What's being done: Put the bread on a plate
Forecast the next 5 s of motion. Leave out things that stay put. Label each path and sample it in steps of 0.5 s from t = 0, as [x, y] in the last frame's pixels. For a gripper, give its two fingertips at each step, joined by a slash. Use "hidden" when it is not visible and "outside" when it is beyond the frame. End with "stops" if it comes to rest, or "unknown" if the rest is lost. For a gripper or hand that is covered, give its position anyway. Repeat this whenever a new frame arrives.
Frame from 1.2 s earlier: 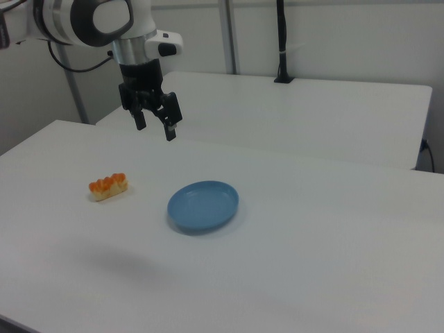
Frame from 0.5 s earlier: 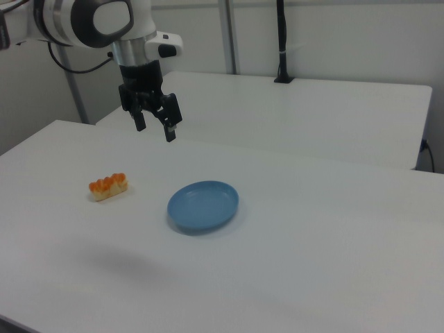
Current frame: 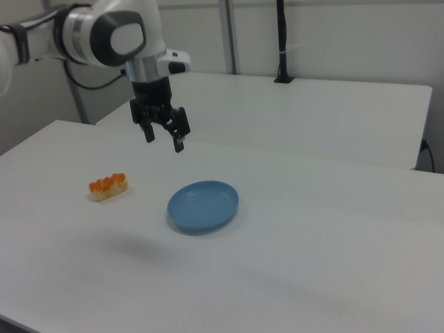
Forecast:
orange-topped bread roll: [109, 187] [109, 187] [109, 187] [109, 187] [114, 180] [121, 171] [133, 162] [162, 148] [184, 147] [198, 157] [200, 175]
gripper: [179, 150]/[152, 141] [146, 164]/[127, 154] [117, 182]/[105, 171] [116, 192]/[106, 180] [115, 195]/[108, 188] [116, 187]/[114, 185] [130, 165]/[128, 163] [152, 147]/[150, 145] [193, 152]/[190, 151] [204, 163]/[201, 162] [208, 187]/[201, 184]

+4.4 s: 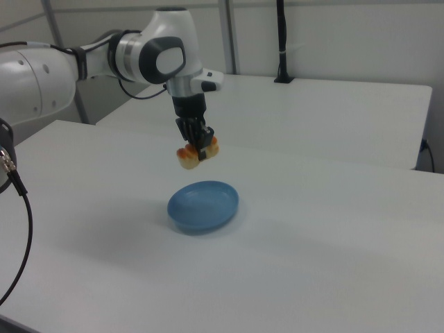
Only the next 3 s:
orange-topped bread roll: [198, 153] [200, 170] [202, 188] [203, 198] stops
gripper: [202, 159]/[199, 157] [208, 181]/[204, 179] [211, 197]/[199, 190] [214, 182]/[196, 172] [205, 140]/[182, 129] [197, 131]/[172, 122] [196, 136]/[171, 127]

